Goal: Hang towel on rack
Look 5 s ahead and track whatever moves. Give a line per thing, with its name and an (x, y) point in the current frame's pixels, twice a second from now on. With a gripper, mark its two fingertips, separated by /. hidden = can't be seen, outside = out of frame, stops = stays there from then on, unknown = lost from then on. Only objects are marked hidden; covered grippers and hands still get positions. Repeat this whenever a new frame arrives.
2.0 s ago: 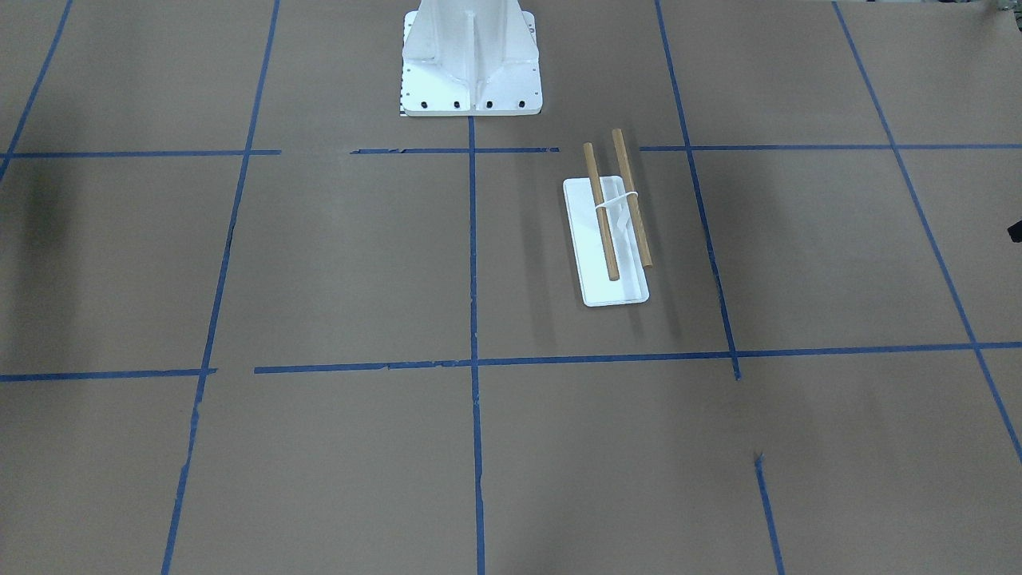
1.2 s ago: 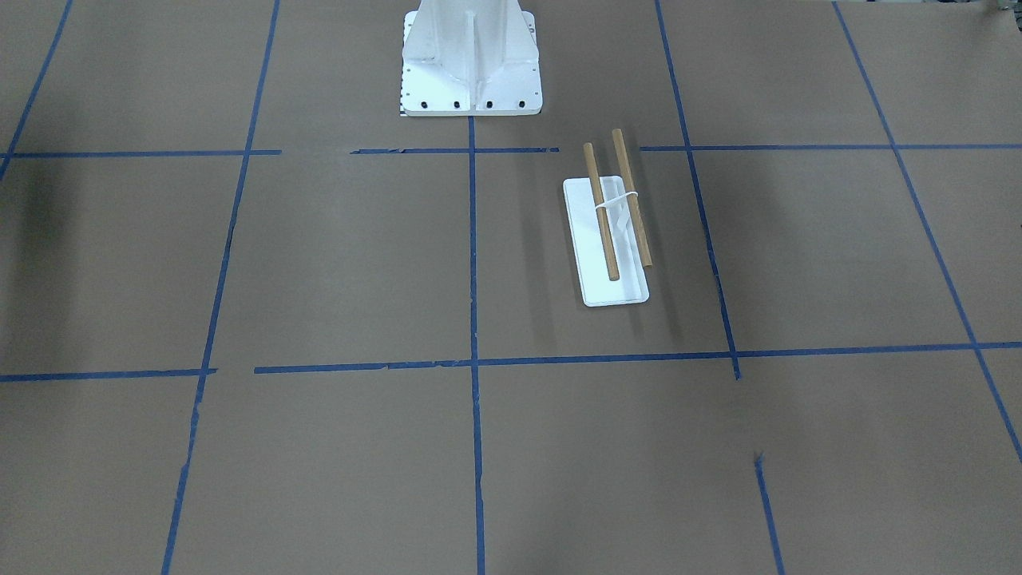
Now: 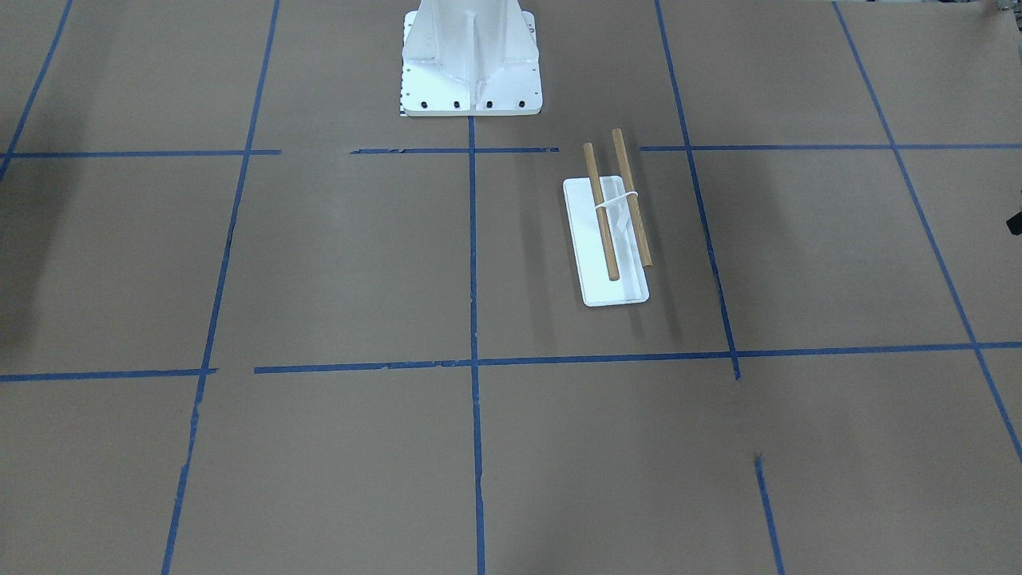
purple towel: hidden hidden hidden hidden (5, 291) (163, 234) (325, 200) (398, 185) (423, 181) stops
robot's left gripper: outside/(1014, 231) outside/(1011, 229) outside/(1009, 228) outside/(1003, 224) (1000, 236)/(948, 214) (836, 227)/(794, 203) (672, 224)/(628, 205) (568, 179)/(523, 171) (523, 160)/(477, 155) (490, 143)/(447, 138) (465, 140)/(426, 134)
robot's right gripper: outside outside outside outside outside (158, 182)/(157, 182) (338, 143)/(337, 143) (406, 125)/(405, 126) (430, 114)/(429, 114) stops

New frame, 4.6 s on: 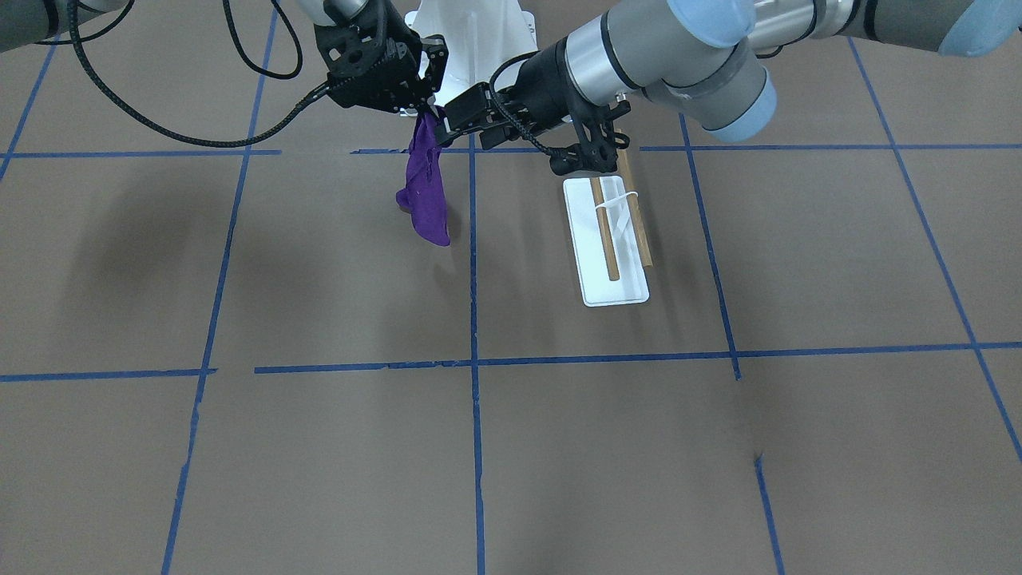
purple towel: (425, 185) (425, 185) (425, 185) (429, 187) (467, 202) (504, 217) (553, 224) (613, 224) (645, 224) (615, 236) (615, 236)
robot's left gripper: (484, 142)/(441, 136) (461, 140)/(423, 134) (438, 138)/(420, 135) (430, 136)/(429, 135) (436, 136)/(435, 136) (506, 148)/(505, 147) (623, 186)/(622, 186) (715, 197)/(714, 197) (766, 203)/(764, 203) (790, 209)/(760, 204) (869, 226)/(822, 211)
robot's right gripper: (434, 118)/(433, 119) (435, 117)/(434, 117) (435, 116)/(433, 117) (434, 116)/(431, 117) (445, 101)/(395, 125) (386, 101)/(325, 125) (338, 130)/(275, 146) (331, 138)/(268, 153) (326, 143)/(263, 157) (300, 158)/(235, 168) (142, 191)/(71, 191)

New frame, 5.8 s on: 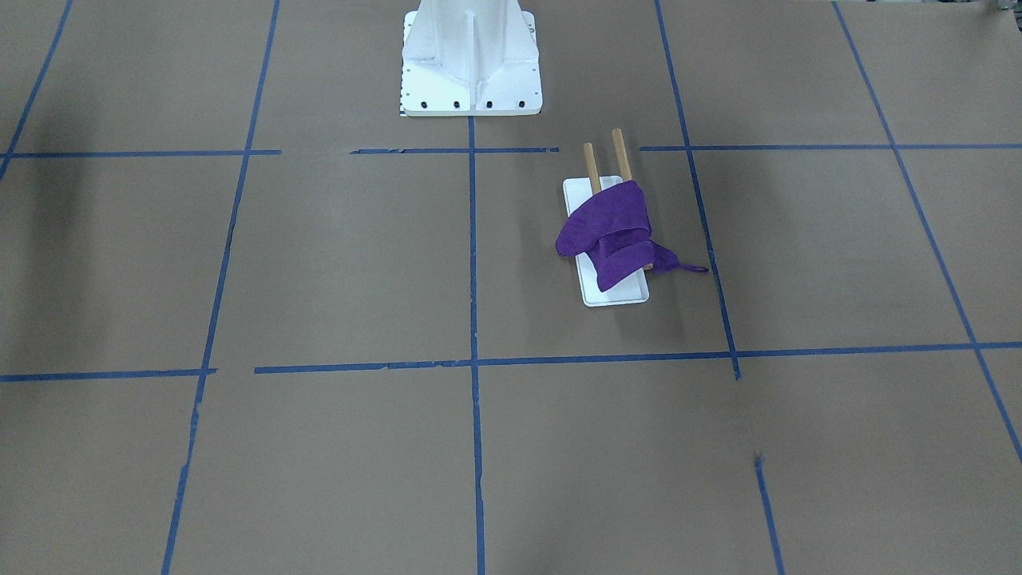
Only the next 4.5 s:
robot's left gripper: outside outside outside outside outside outside outside outside stops

